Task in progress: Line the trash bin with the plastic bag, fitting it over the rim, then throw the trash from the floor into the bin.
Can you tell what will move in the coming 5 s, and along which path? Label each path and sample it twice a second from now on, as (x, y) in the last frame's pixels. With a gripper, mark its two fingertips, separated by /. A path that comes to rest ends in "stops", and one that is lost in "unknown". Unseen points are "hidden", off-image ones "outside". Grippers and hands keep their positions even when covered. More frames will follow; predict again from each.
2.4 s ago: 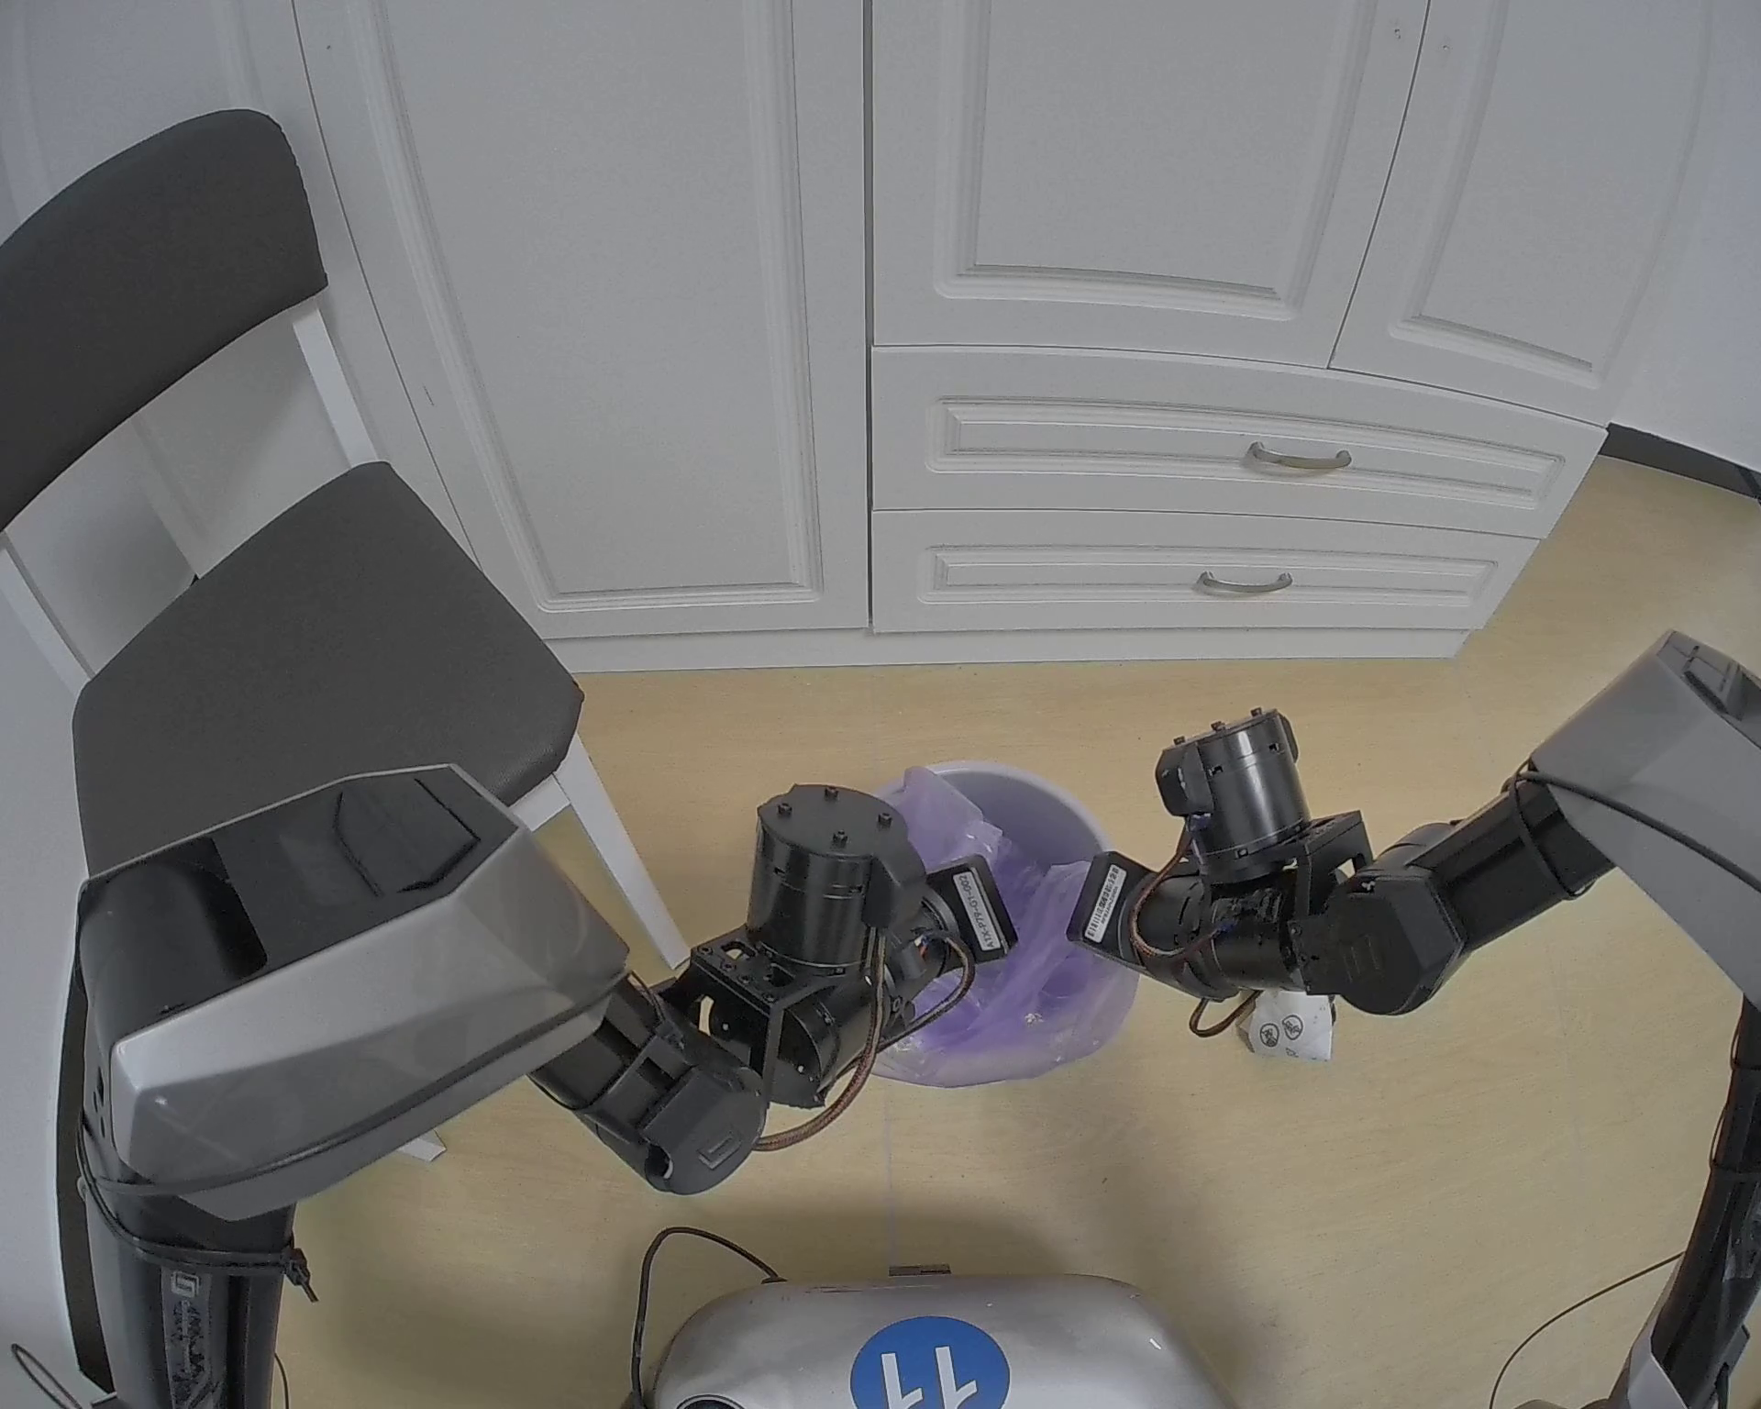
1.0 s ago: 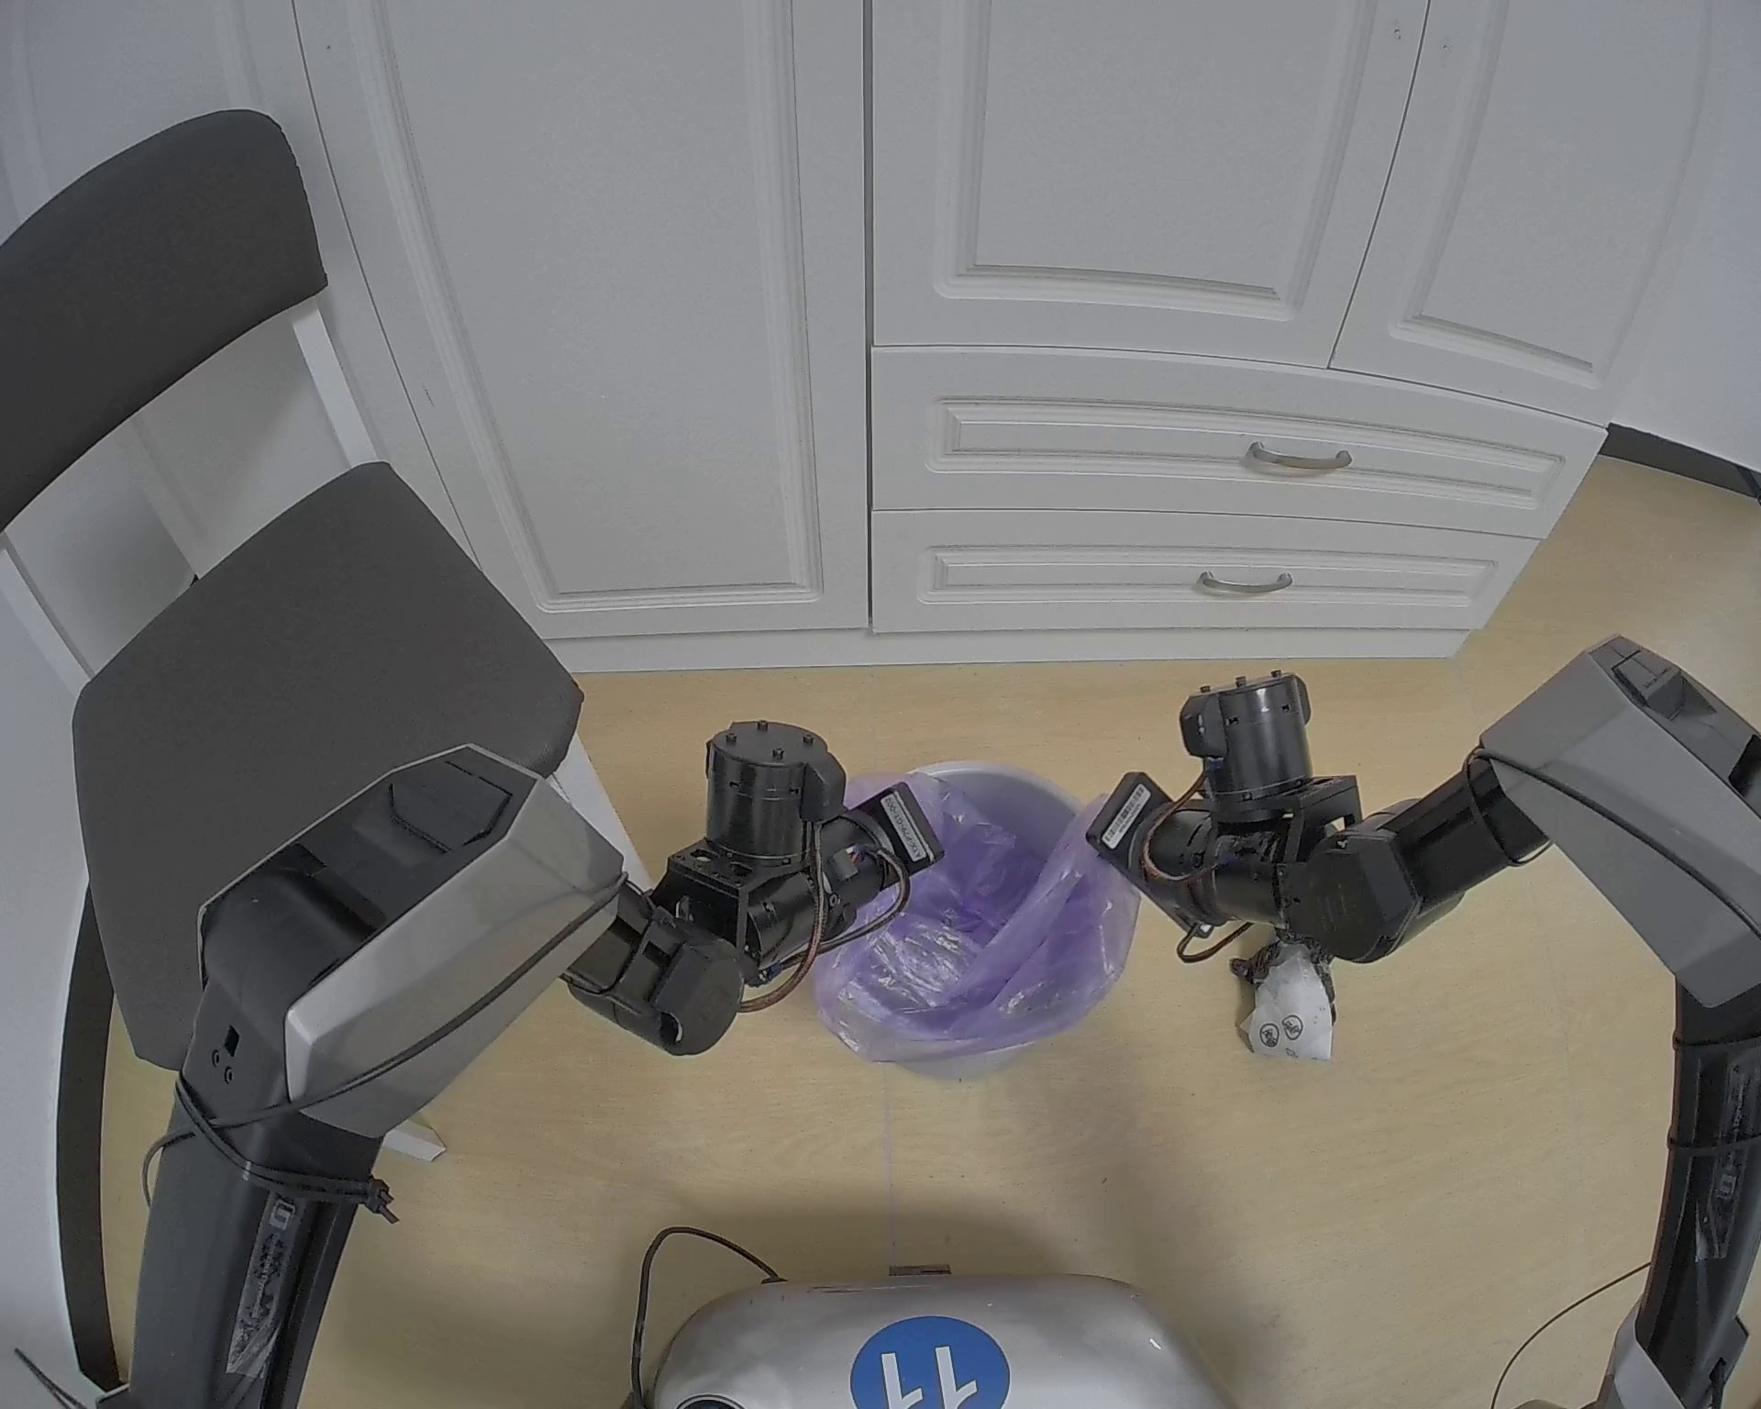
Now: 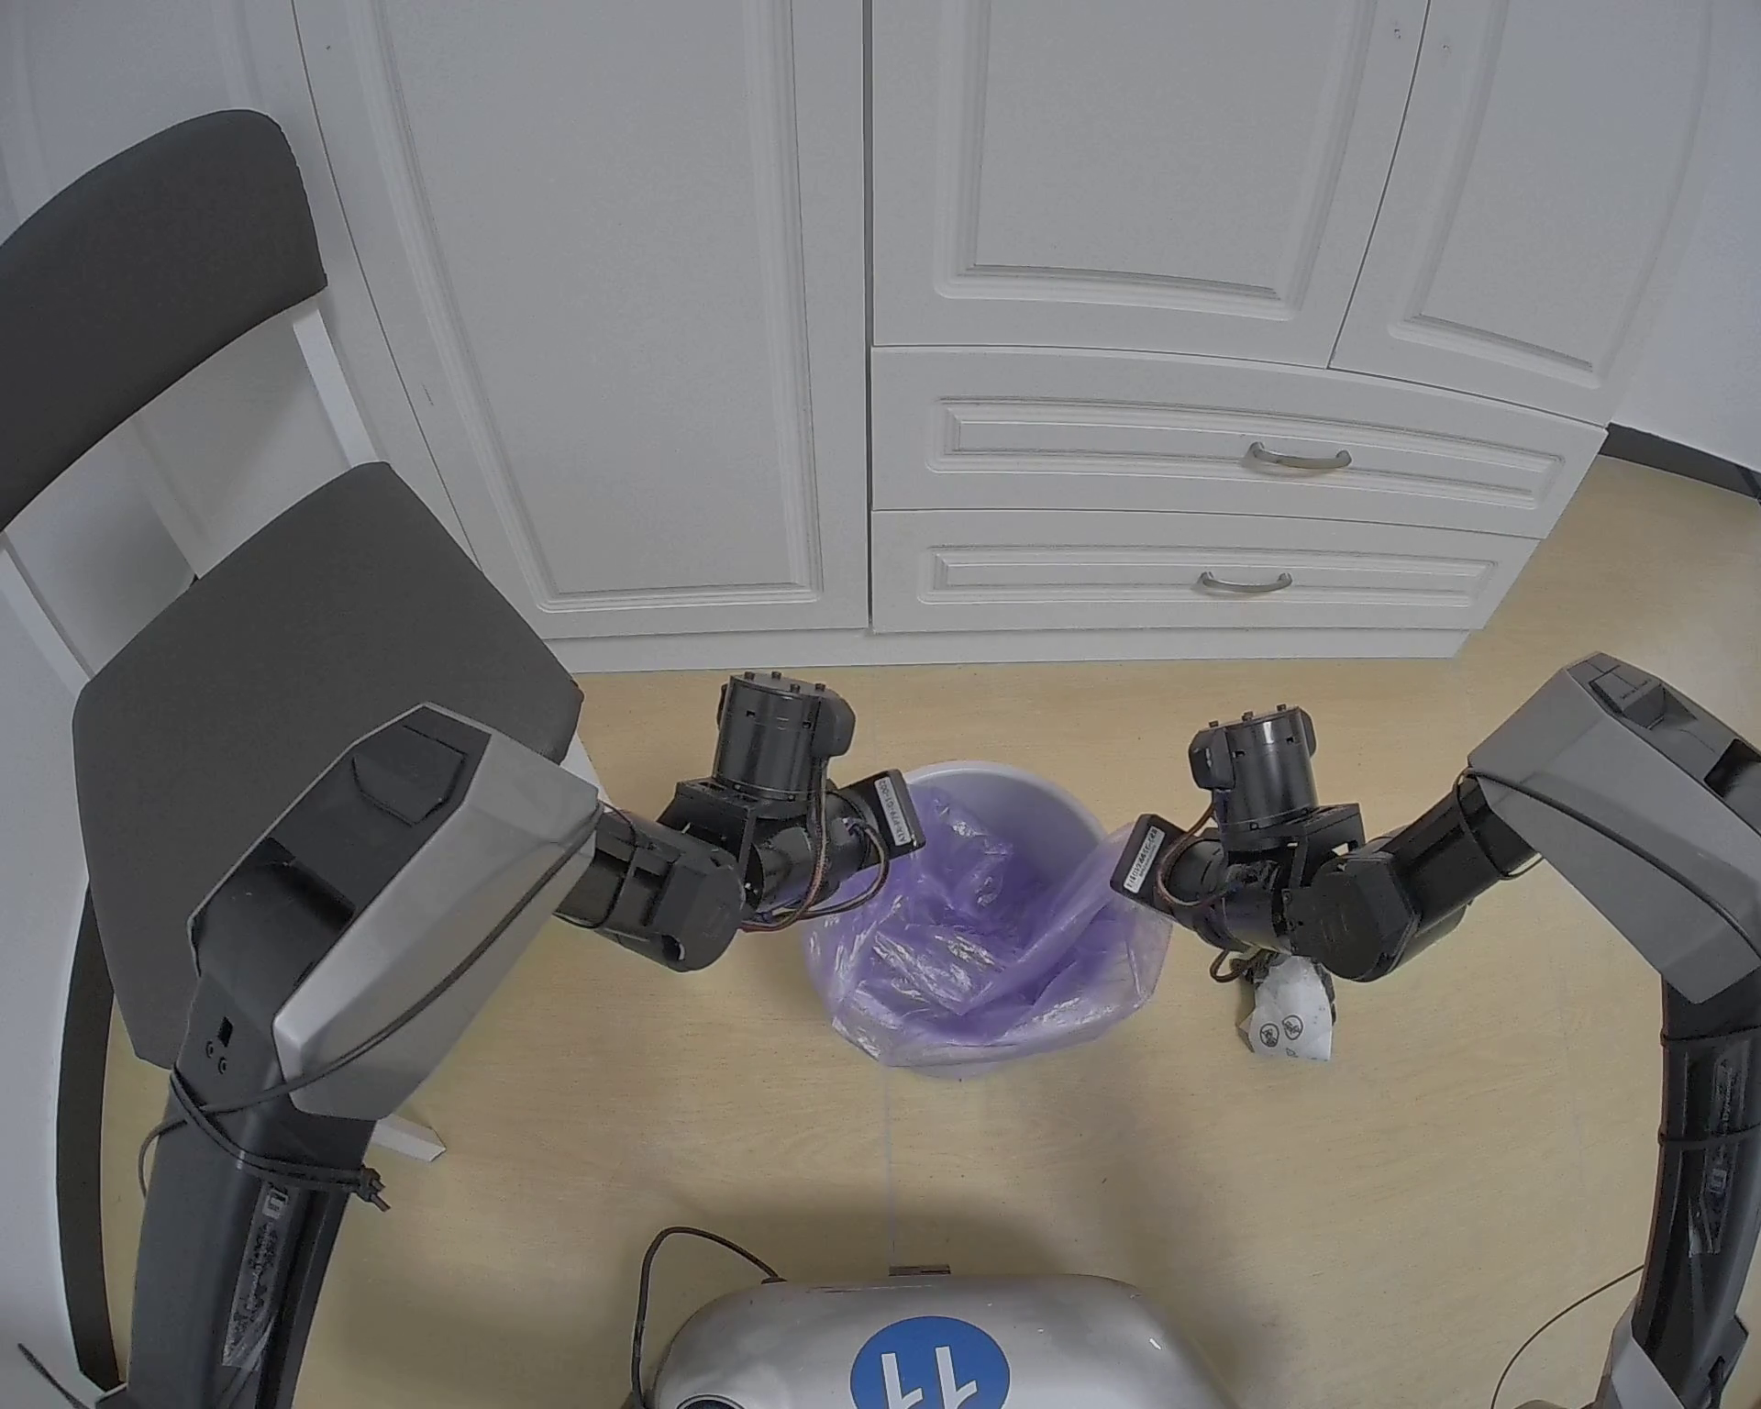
robot's left gripper: (887, 824)/(893, 821) (799, 889)/(805, 889) (761, 916)/(767, 917) (722, 901)/(729, 903) (706, 887)/(713, 888) (715, 915)/(721, 916) (700, 935)/(706, 937) (719, 932)/(724, 934) (770, 826)/(776, 825) stops
robot's right gripper: (1135, 877)/(1140, 879) (1223, 942)/(1229, 943) (1244, 989)/(1250, 989) (1269, 968)/(1274, 967) (1282, 954)/(1288, 954) (1271, 996)/(1277, 995) (1288, 1027)/(1293, 1024) (1232, 1013)/(1237, 1012) (1200, 939)/(1206, 939) (1202, 957)/(1208, 957) (1160, 956)/(1253, 956)

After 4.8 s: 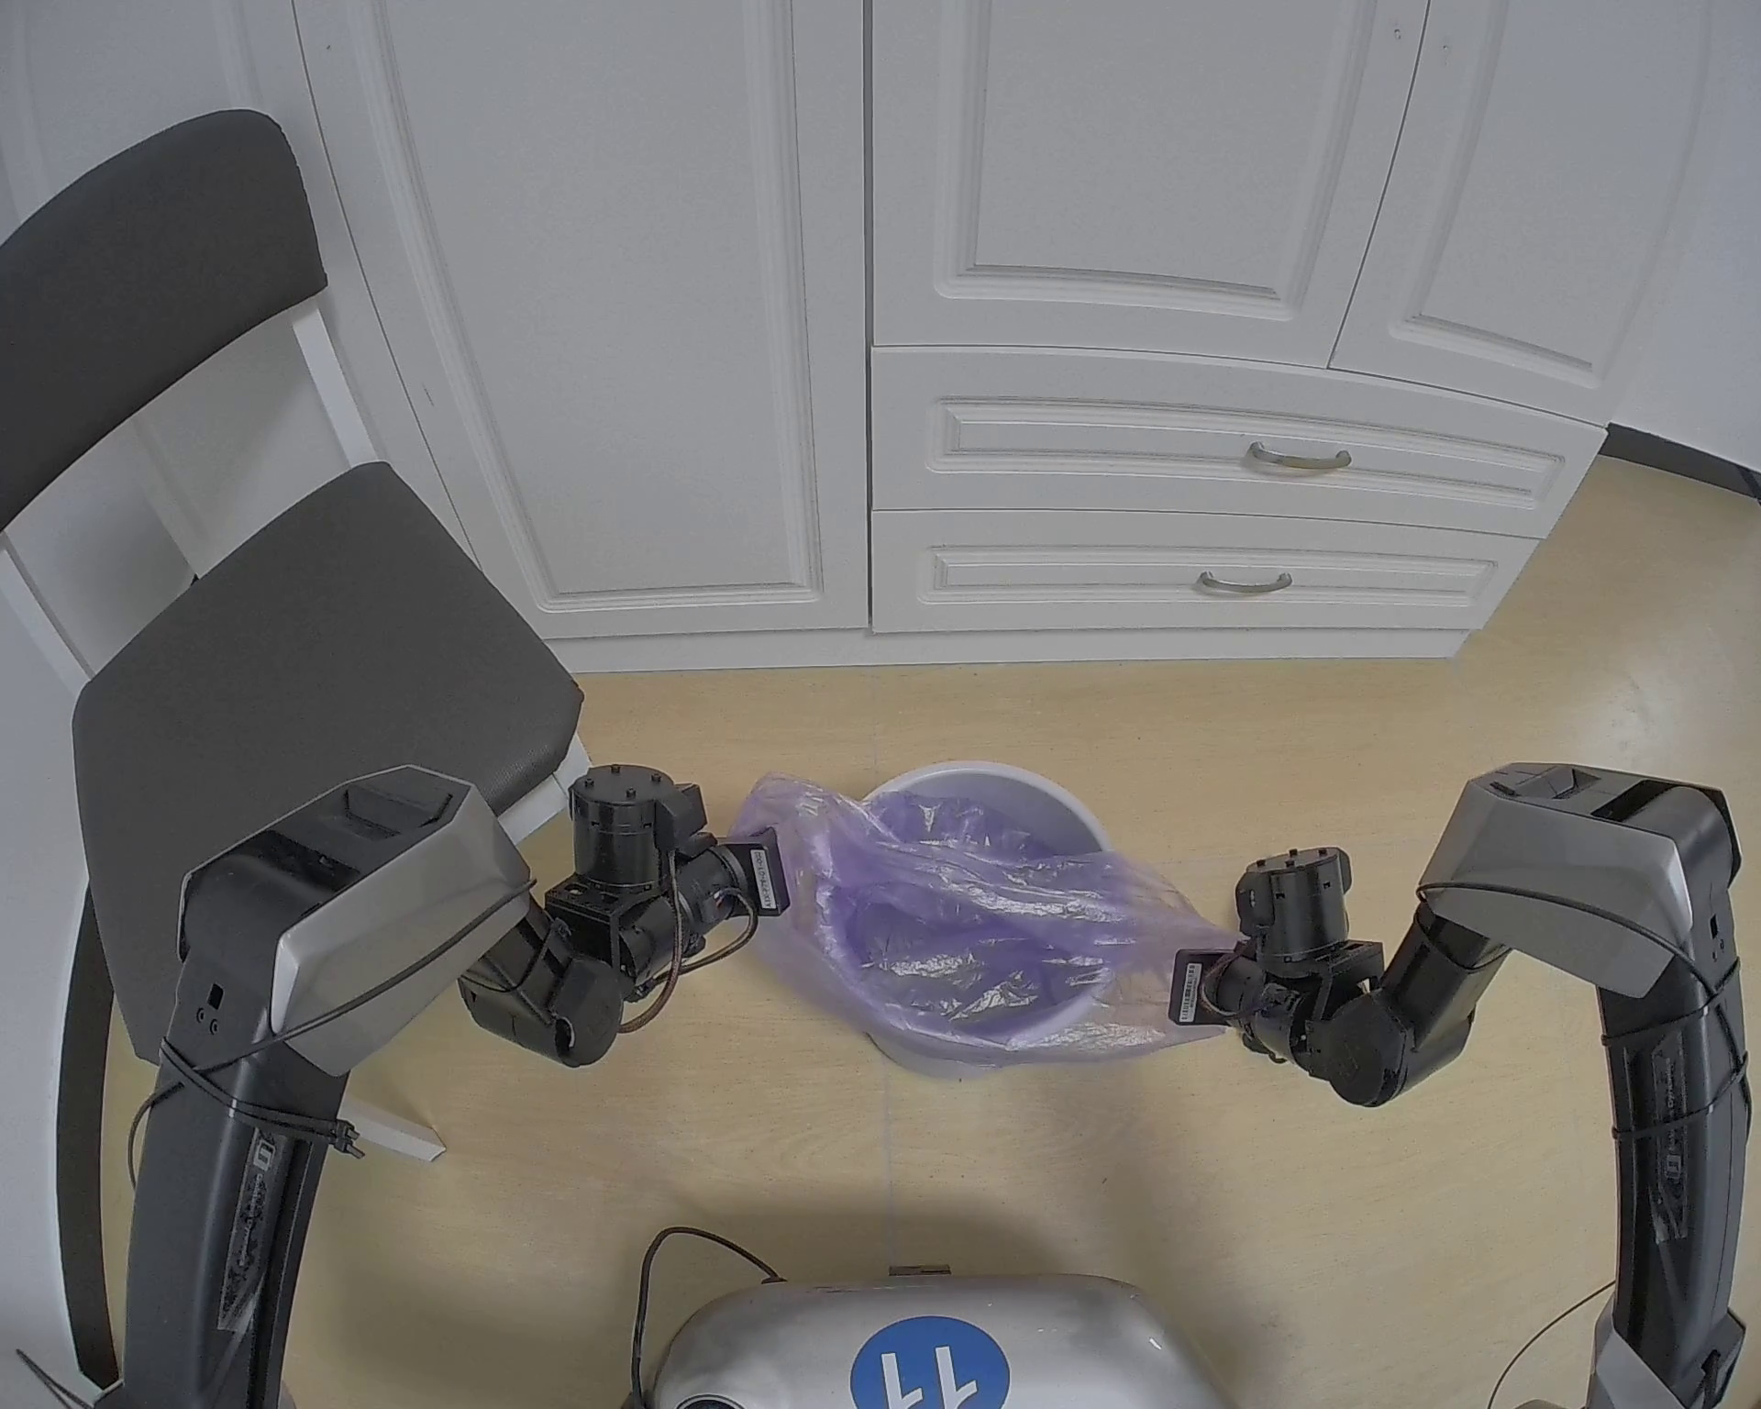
purple plastic bag: (971, 927) (969, 927) (981, 924) (991, 924) (991, 934) (986, 936) (992, 952) (991, 963) (984, 968) (973, 963) (966, 963)
robot's left gripper: (766, 841)/(771, 841) (768, 833)/(774, 833) (748, 841)/(754, 841) (738, 842)/(744, 842) (747, 844)/(753, 843) (738, 848)/(744, 847) (755, 851)/(761, 850) (782, 867)/(788, 867) (756, 878)/(808, 879) (693, 884)/(812, 901) (679, 875)/(808, 902)
robot's right gripper: (1195, 965)/(1215, 965) (1168, 958)/(1262, 960) (1213, 967)/(1283, 978) (1229, 952)/(1286, 961) (1188, 986)/(1233, 987) (1267, 996)/(1285, 1004) (1230, 948)/(1278, 951) (1145, 912)/(1243, 888) (1059, 949)/(1170, 913) (1058, 952)/(1169, 915) (1061, 975)/(1175, 928)

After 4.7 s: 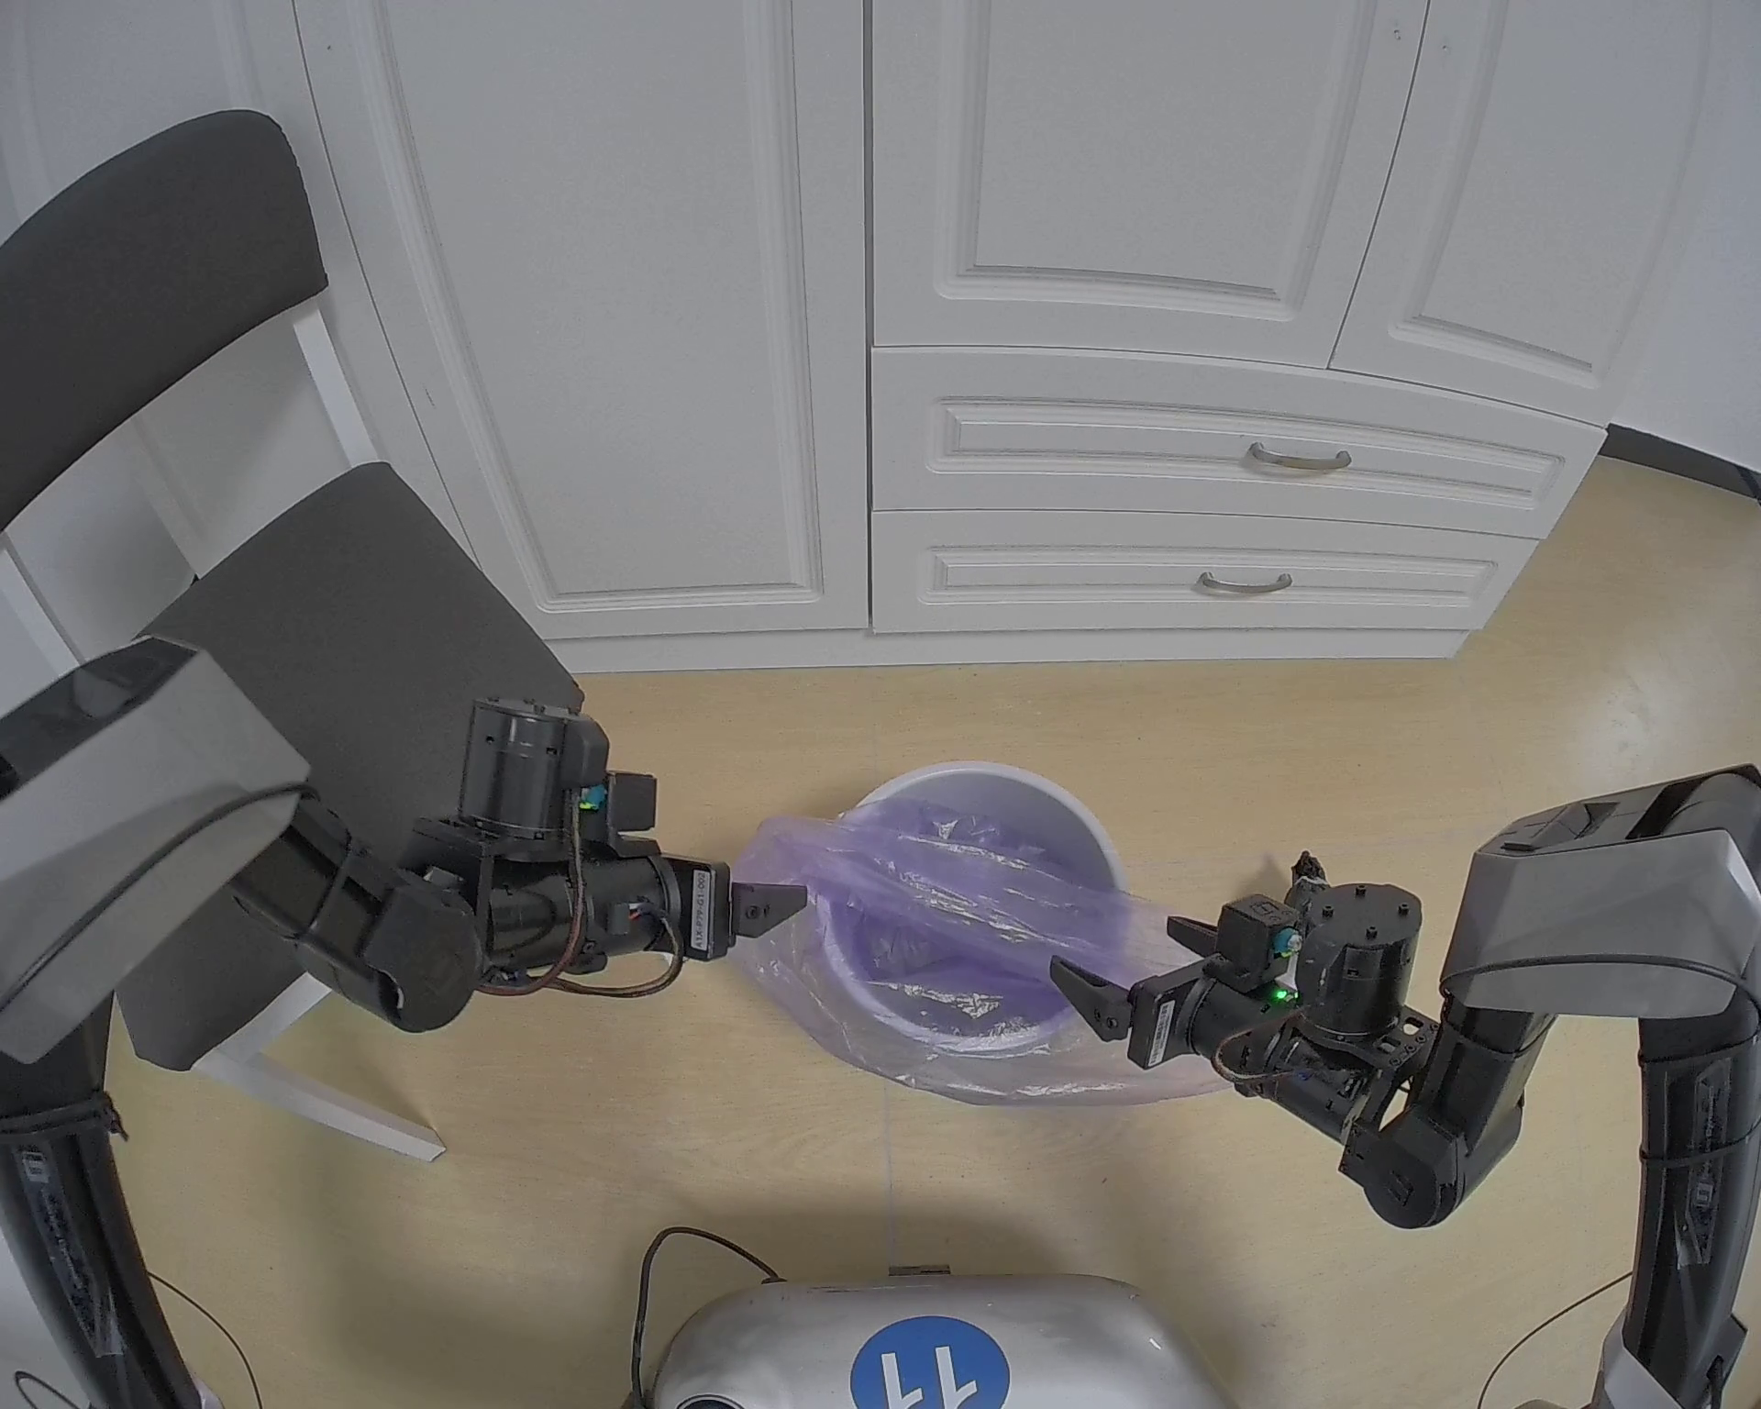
purple plastic bag: (969, 960) (964, 962) (960, 960) (962, 952) (968, 932) (981, 884) (994, 876) stops
robot's left gripper: (679, 881)/(800, 902) (665, 863)/(803, 888) (577, 866)/(725, 896) (449, 863)/(585, 879) (439, 831)/(574, 843) (440, 814)/(577, 826) (461, 816)/(601, 833) (487, 818)/(632, 834) (515, 823)/(665, 840) (573, 872)/(732, 899) (628, 916)/(795, 953)
robot's right gripper: (1059, 964)/(1170, 926) (1041, 982)/(1158, 924) (980, 960)/(1090, 884) (948, 931)/(1046, 866) (1017, 807)/(1023, 805) (1030, 679)/(1036, 678) (1038, 704)/(1043, 704) (1012, 667)/(1062, 672) (977, 634)/(1099, 643) (1029, 766)/(1150, 743) (1126, 807)/(1247, 782)

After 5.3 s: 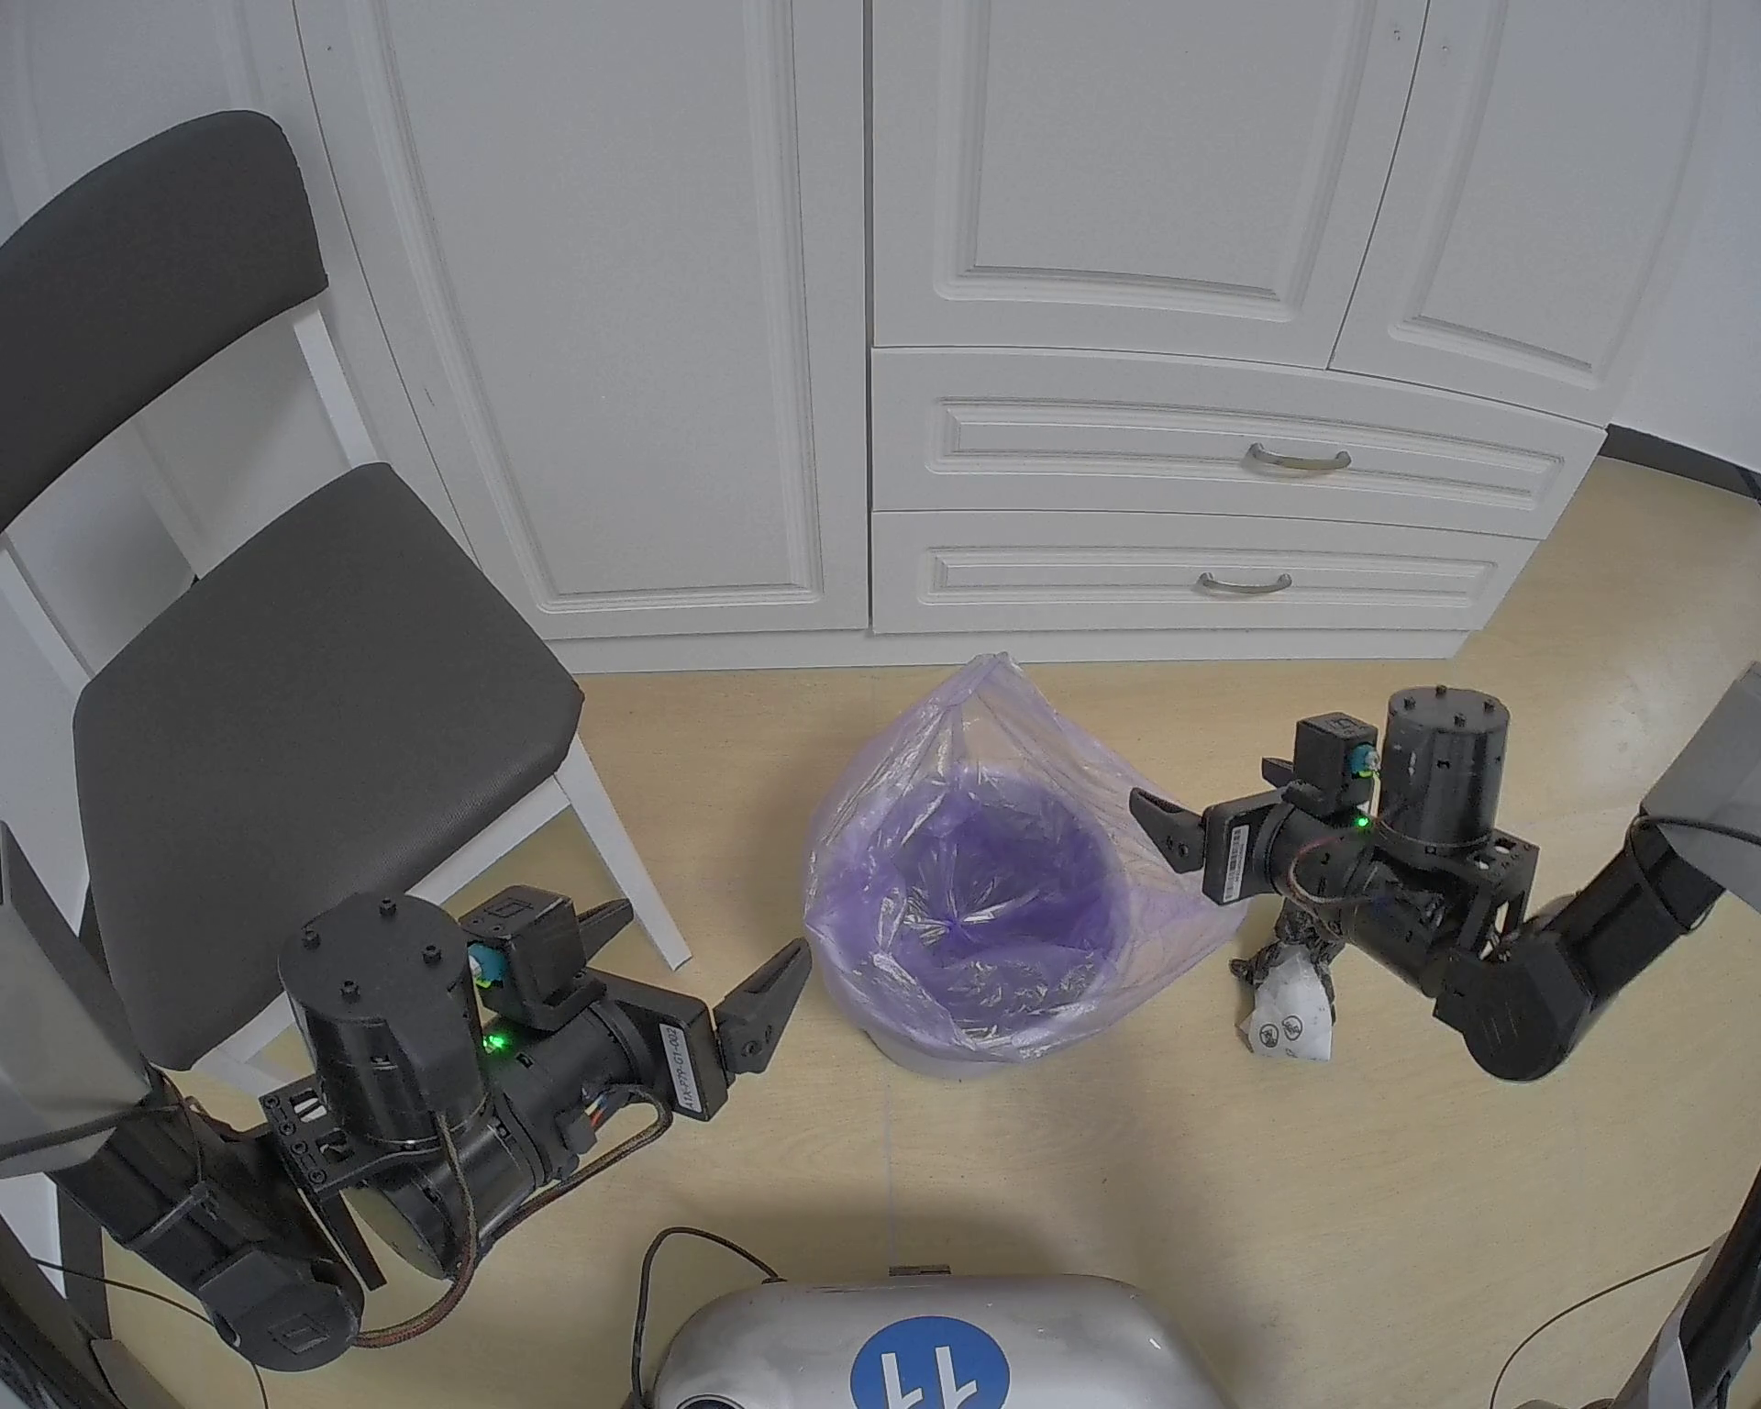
purple plastic bag: (996, 881) (996, 881) (996, 881) (996, 881) (996, 881) (996, 881) (996, 879) (996, 872) (995, 878) (994, 912) (989, 932)
robot's left gripper: (631, 919)/(800, 958) (628, 922)/(796, 959) (636, 936)/(801, 972) (649, 934)/(813, 966) (701, 908)/(864, 938) (774, 767)/(925, 780) (786, 814)/(922, 830) (755, 781)/(882, 791) (725, 755)/(842, 751) (721, 810)/(832, 809) (700, 848)/(810, 850)
robot's right gripper: (1140, 798)/(1265, 769) (1216, 829)/(1351, 791) (1199, 850)/(1331, 806) (1177, 895)/(1304, 867) (1190, 877)/(1317, 849) (1160, 824)/(1285, 824) (1125, 828)/(1238, 842) (1133, 831)/(1238, 850) (1146, 786)/(1236, 826) (1140, 814)/(1224, 856) (1152, 855)/(1237, 894)

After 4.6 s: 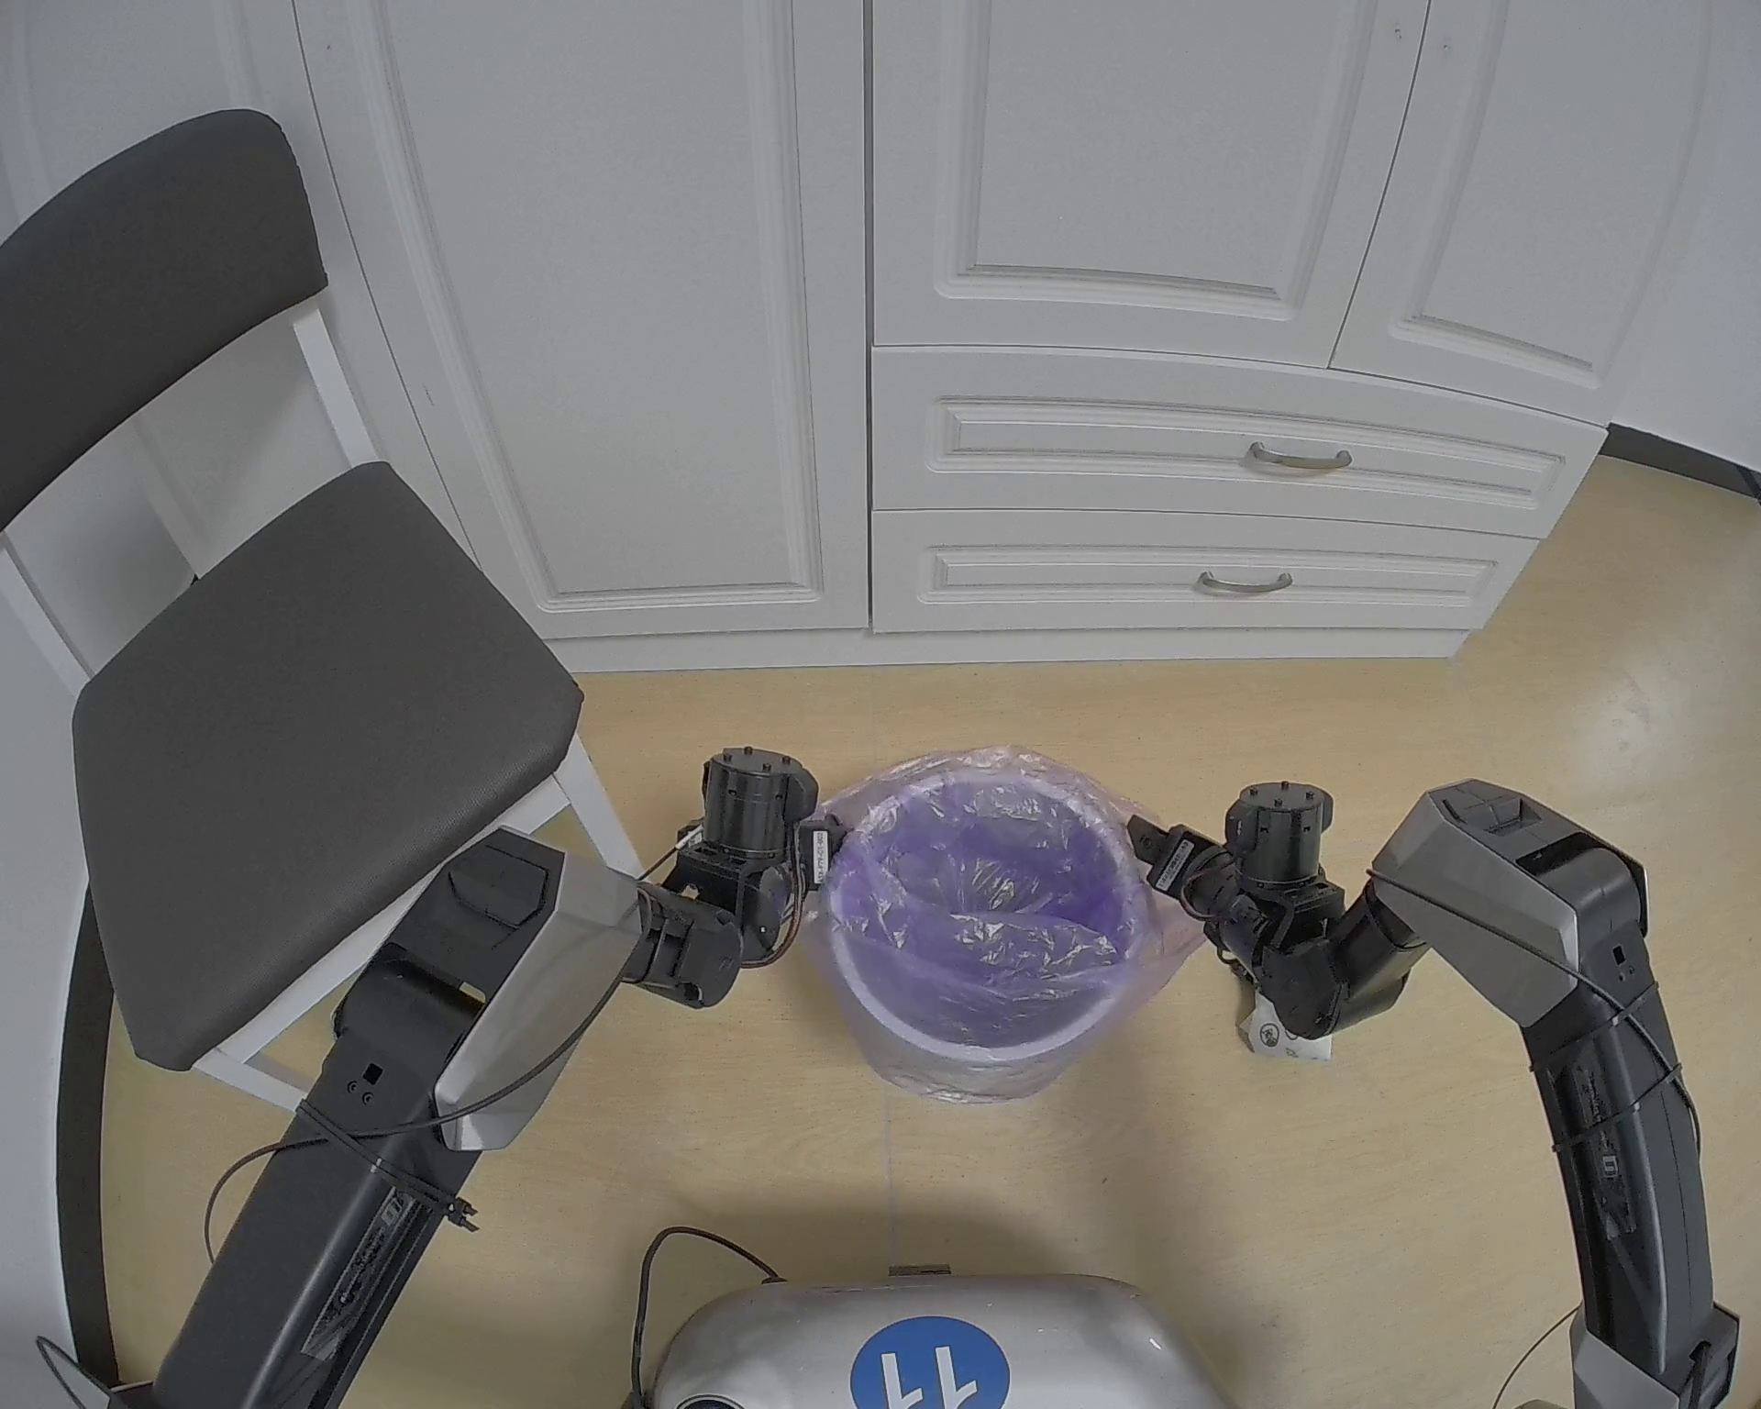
robot's left gripper: (717, 827)/(829, 827) (698, 842)/(808, 843) (691, 830)/(807, 834) (689, 840)/(807, 853) (694, 870)/(809, 888) (695, 892)/(807, 910) (690, 905)/(801, 923) (666, 925)/(782, 946) (639, 893)/(768, 918) (626, 885)/(766, 913) (608, 867)/(759, 890)
robot's right gripper: (1139, 824)/(1224, 865) (1152, 854)/(1238, 894) (1160, 857)/(1245, 896) (1160, 881)/(1249, 917) (1159, 893)/(1250, 924) (1157, 897)/(1249, 928) (1158, 892)/(1250, 923) (1180, 875)/(1276, 902) (1195, 839)/(1296, 864) (1194, 828)/(1302, 848) (1172, 833)/(1284, 848)

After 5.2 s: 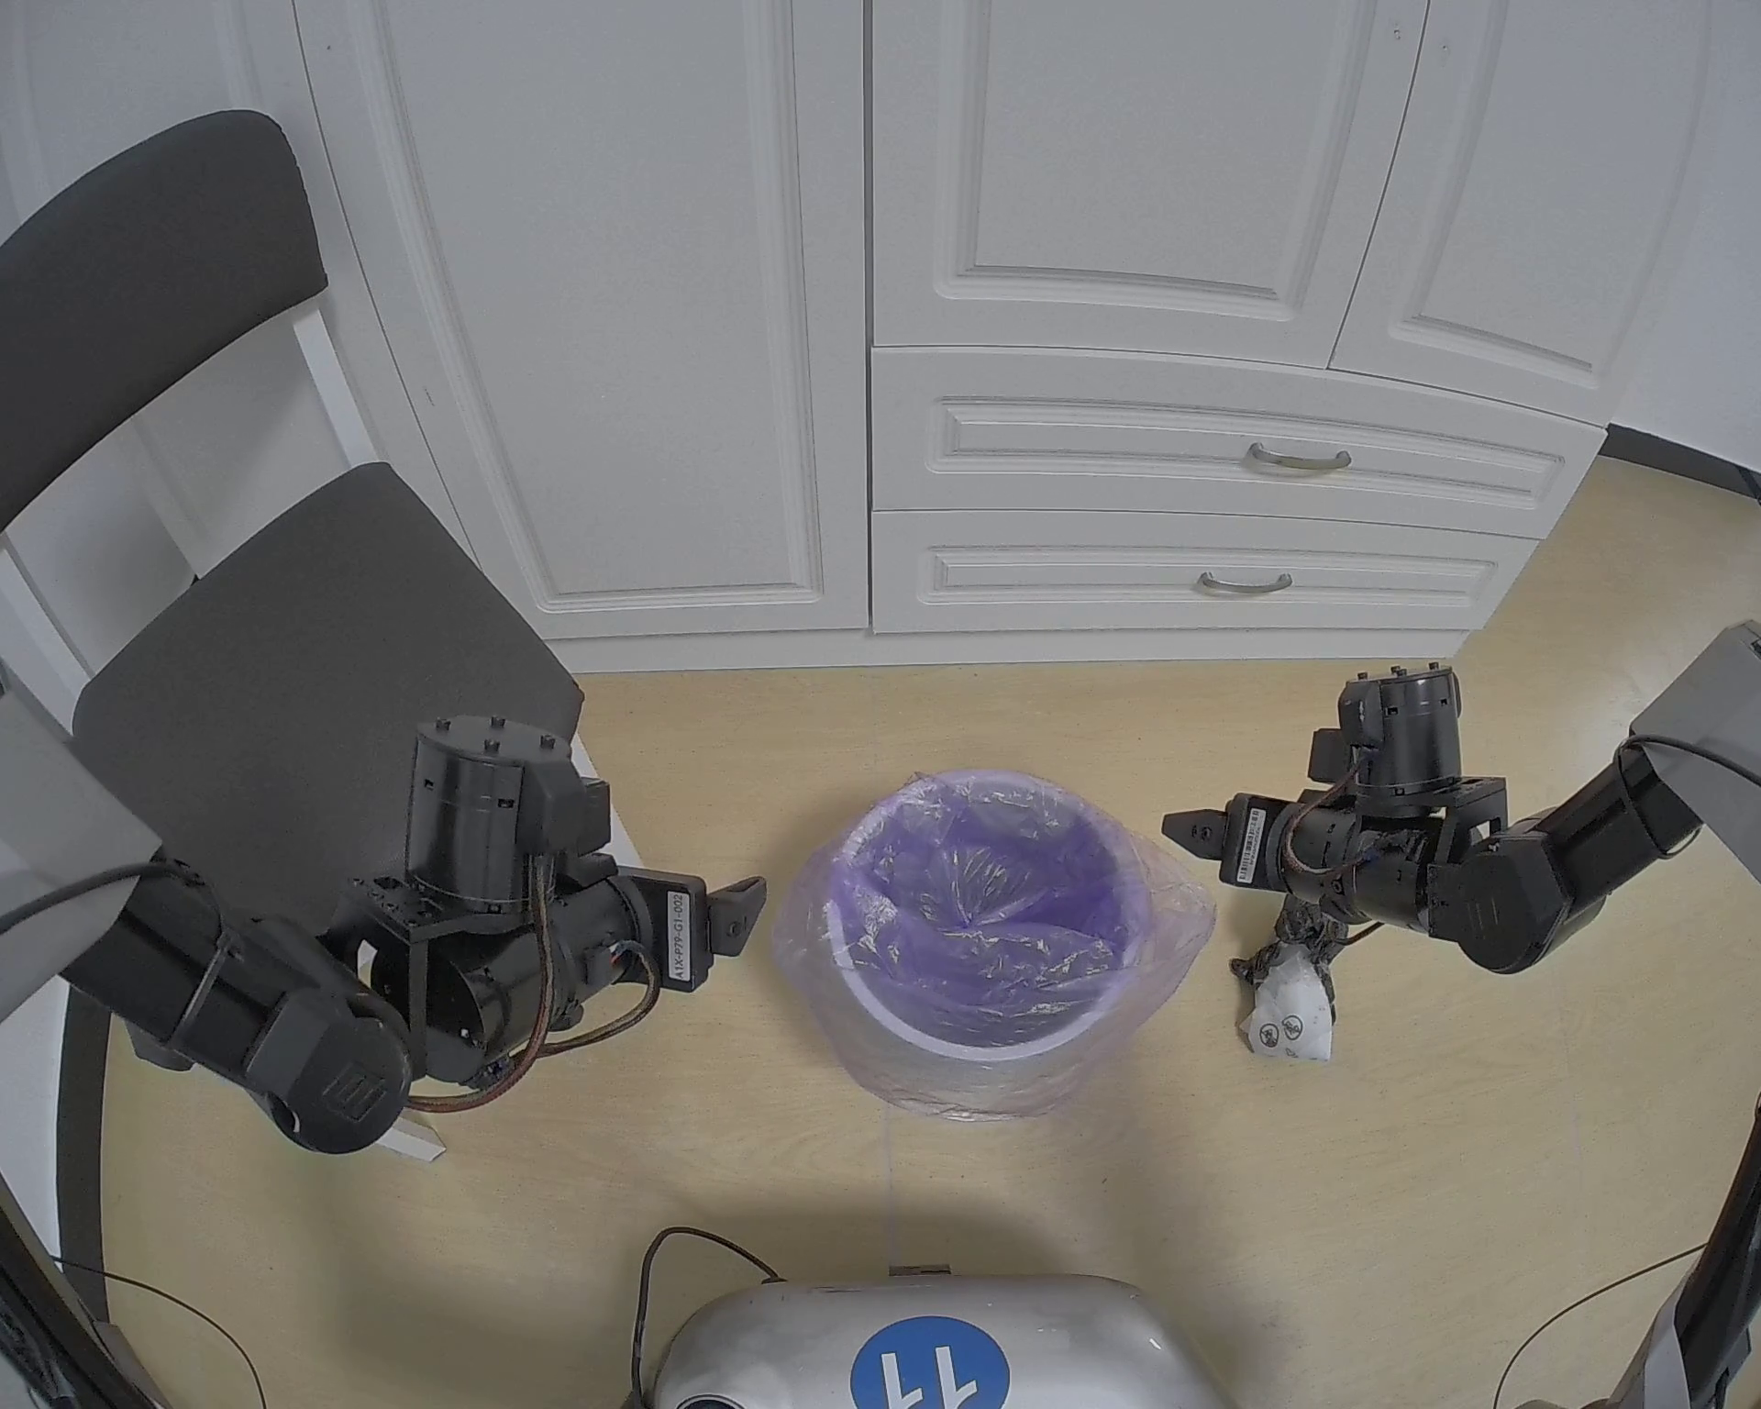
robot's left gripper: (603, 872)/(756, 894) (607, 855)/(763, 873) (610, 846)/(767, 865) (596, 841)/(755, 859) (598, 843)/(757, 862) (617, 857)/(777, 880) (624, 857)/(785, 881) (626, 868)/(786, 895) stops
robot's right gripper: (1173, 827)/(1286, 843) (1176, 835)/(1290, 849) (1184, 886)/(1307, 887) (1160, 873)/(1280, 876) (1095, 878)/(1208, 901) (1060, 922)/(1171, 945) (1020, 1014)/(1142, 1029) (1014, 1016)/(1137, 1026) (1050, 891)/(1159, 933) (1033, 988)/(1148, 1011) (1010, 1080)/(1131, 1082)

